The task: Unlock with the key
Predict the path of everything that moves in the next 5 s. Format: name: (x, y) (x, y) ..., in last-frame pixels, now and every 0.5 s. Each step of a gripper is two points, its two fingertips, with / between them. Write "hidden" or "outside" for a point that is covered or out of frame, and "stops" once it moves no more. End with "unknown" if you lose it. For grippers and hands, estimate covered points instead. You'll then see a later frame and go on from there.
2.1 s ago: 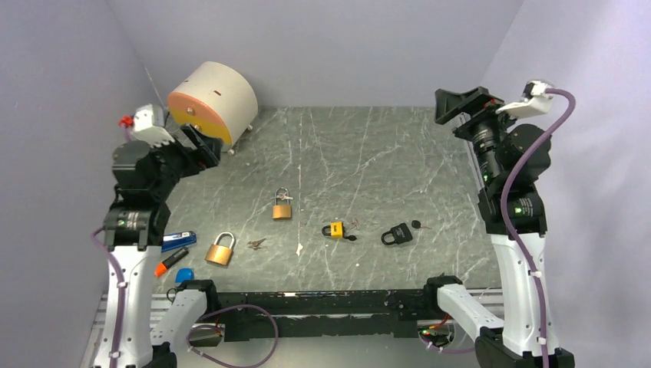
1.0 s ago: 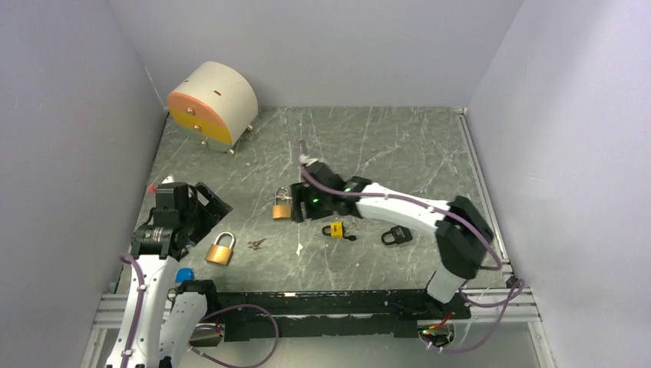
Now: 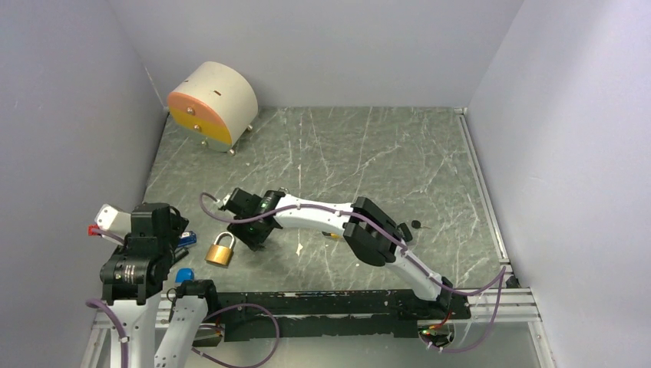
bunch of metal keys: hidden hidden hidden hidden hidden (258, 223) (258, 224) (257, 226) (256, 217) (243, 187) (238, 169)
robot's left gripper: (157, 251)/(174, 221) (159, 253)/(176, 222) (159, 253)/(176, 222) (161, 253)/(179, 221) (200, 242)/(216, 216) (247, 244)/(250, 214) (260, 235)/(255, 205) (261, 226)/(259, 217) (259, 215)/(259, 215) (243, 161)/(243, 161) (243, 137)/(243, 137)
robot's right gripper: (252, 249)/(261, 239) (250, 247)/(257, 236) (253, 239)/(258, 231) (256, 232)/(256, 232) (263, 226)/(263, 226) (261, 221)/(261, 221) (260, 224)/(260, 224) (259, 224)/(259, 224) (263, 226)/(264, 226) (259, 207)/(269, 194) (245, 165)/(252, 153)

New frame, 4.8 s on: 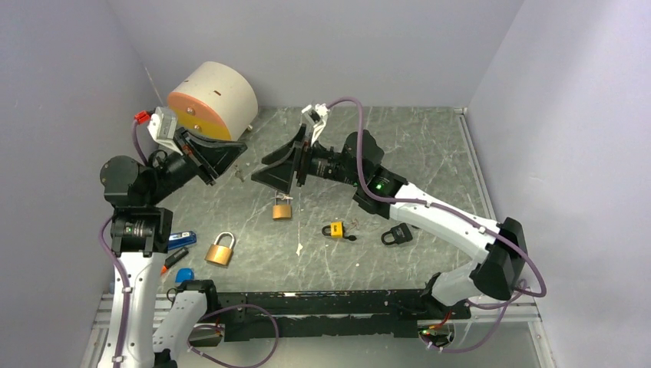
bunch of metal keys: (239, 172) (235, 165) (238, 159) (252, 159) (258, 171) (264, 184) (264, 188) (262, 185) (261, 183) (261, 178) (262, 173)
robot's left gripper: (244, 142)/(244, 142) (239, 134)/(239, 134) (236, 128)/(236, 128) (234, 134)/(241, 138) (250, 147)/(254, 150) (257, 160)/(258, 163) (258, 166)/(258, 166) (255, 161)/(255, 161) (253, 157)/(253, 157) (253, 155)/(253, 155) (243, 154)/(250, 154)
robot's right gripper: (252, 176)/(261, 161) (237, 153)/(240, 148) (231, 154)/(231, 154) (248, 152)/(248, 152) (263, 177)/(263, 177) (264, 182)/(264, 182) (260, 183)/(261, 181) (259, 175)/(259, 172) (257, 176)/(257, 174) (254, 173)/(254, 173) (263, 170)/(263, 170)

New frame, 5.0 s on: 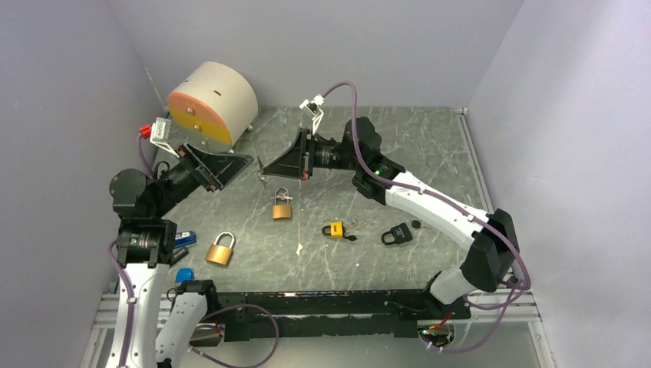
large brass padlock: (221, 249) (221, 249) (221, 249) (222, 247) (229, 234) (238, 229) (240, 233) (238, 243) (252, 232) stops
bunch of metal keys: (262, 173) (302, 201) (320, 210) (318, 214) (316, 210) stops
robot's left gripper: (242, 154)/(250, 154) (212, 224)/(233, 202) (223, 244)/(232, 232) (228, 237)/(234, 229) (241, 219)/(241, 219) (250, 208)/(250, 208) (243, 222)/(243, 221) (239, 230)/(239, 230) (251, 220)/(251, 220) (251, 226)/(251, 225) (238, 239)/(253, 222)
robot's right gripper: (264, 170)/(264, 170) (302, 195)/(302, 195) (320, 209)/(320, 209) (320, 211)/(320, 211) (318, 206)/(318, 206) stops

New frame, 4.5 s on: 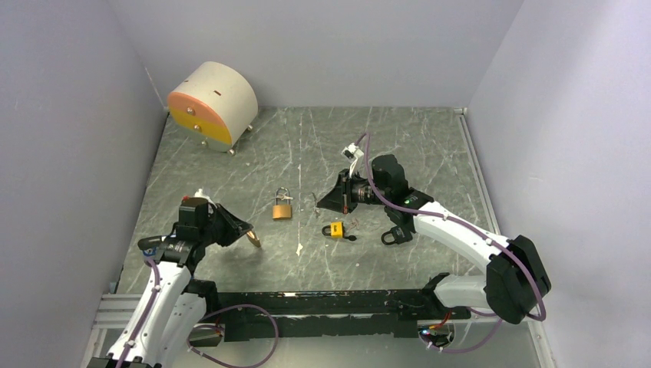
large brass padlock: (252, 236) (252, 236) (252, 236) (252, 236) hidden hidden hidden hidden hidden (302, 180) (306, 189)
bunch of metal keys: (316, 207) (316, 208) (316, 208) (316, 208) (318, 207) (319, 209) (319, 210) (318, 211) (318, 216) (317, 220) (321, 227)
robot's left gripper: (249, 227)/(250, 226) (236, 238)/(251, 220) (237, 246)/(255, 225) (247, 246)/(257, 235) (255, 230)/(259, 228) (266, 229)/(271, 229) (265, 223)/(278, 223) (264, 228)/(273, 227) (268, 226)/(272, 225) (294, 190)/(297, 190) (309, 203)/(311, 204)
robot's right gripper: (318, 204)/(318, 204) (318, 203)/(318, 203) (318, 204)/(318, 204) (318, 204)/(318, 204) (319, 203)/(319, 203) (321, 205)/(321, 205) (321, 207)/(321, 207) (320, 208)/(320, 208) (320, 208)/(320, 208) (316, 213)/(316, 213) (323, 223)/(323, 223)

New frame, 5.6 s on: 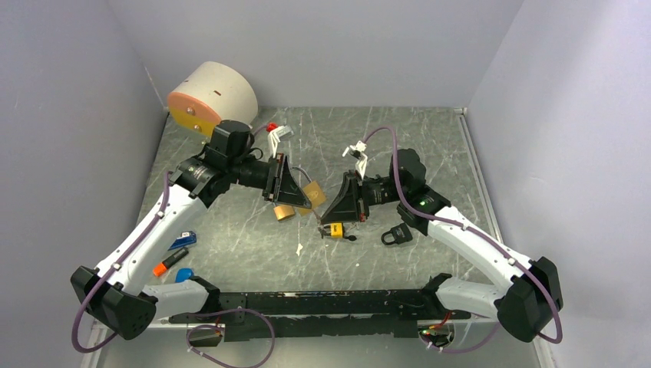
large brass padlock: (308, 191) (306, 191) (307, 190) (306, 186) (306, 181) (310, 173) (311, 160) (311, 149) (312, 167) (313, 182) (312, 190)
bunch of metal keys: (320, 227) (320, 224) (319, 220) (318, 215) (317, 208) (320, 200) (323, 186) (325, 175) (324, 197) (320, 211) (317, 217)
robot's left gripper: (310, 204)/(311, 204) (307, 205)/(309, 205) (308, 202)/(310, 203) (309, 201)/(310, 201) (311, 195)/(312, 195) (314, 186)/(315, 187) (317, 173)/(318, 175) (319, 157)/(318, 160) (317, 184)/(318, 187) (315, 197)/(315, 199) (312, 195)/(314, 204)
robot's right gripper: (321, 219)/(321, 219) (322, 216)/(322, 216) (321, 214)/(321, 214) (317, 206)/(317, 206) (316, 198)/(316, 198) (318, 191)/(318, 191) (323, 178)/(323, 178) (326, 156)/(321, 161) (338, 157)/(343, 150) (302, 164)/(312, 153) (302, 167)/(302, 167)

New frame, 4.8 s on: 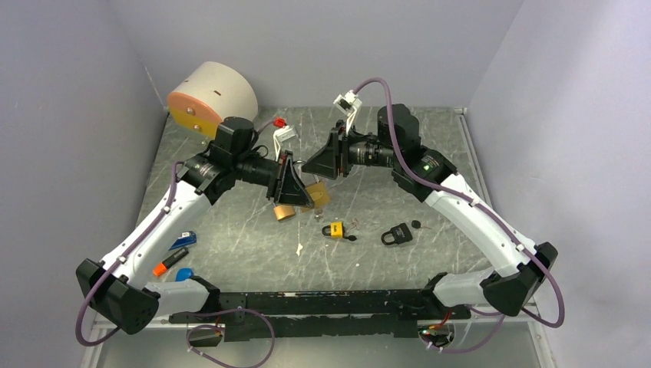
large brass padlock: (313, 188) (312, 191) (320, 188) (345, 185) (352, 181) (344, 165) (342, 164) hidden hidden hidden hidden
bunch of metal keys: (318, 216) (317, 218) (326, 217) (347, 208) (349, 204) (344, 184) stops
robot's left gripper: (313, 201)/(314, 203) (300, 182)/(308, 196) (288, 179)/(305, 186) (272, 192)/(296, 193) (283, 182)/(307, 178) (282, 170)/(306, 165) (259, 169)/(284, 164) (234, 189)/(259, 178) stops
robot's right gripper: (303, 167)/(307, 163) (304, 173)/(304, 173) (313, 167)/(313, 167) (350, 168)/(350, 168) (347, 167)/(347, 167) (337, 151)/(338, 151) (339, 138)/(353, 143) (283, 177)/(297, 173) (285, 200)/(296, 196) (284, 200)/(291, 198) (285, 195)/(285, 195)

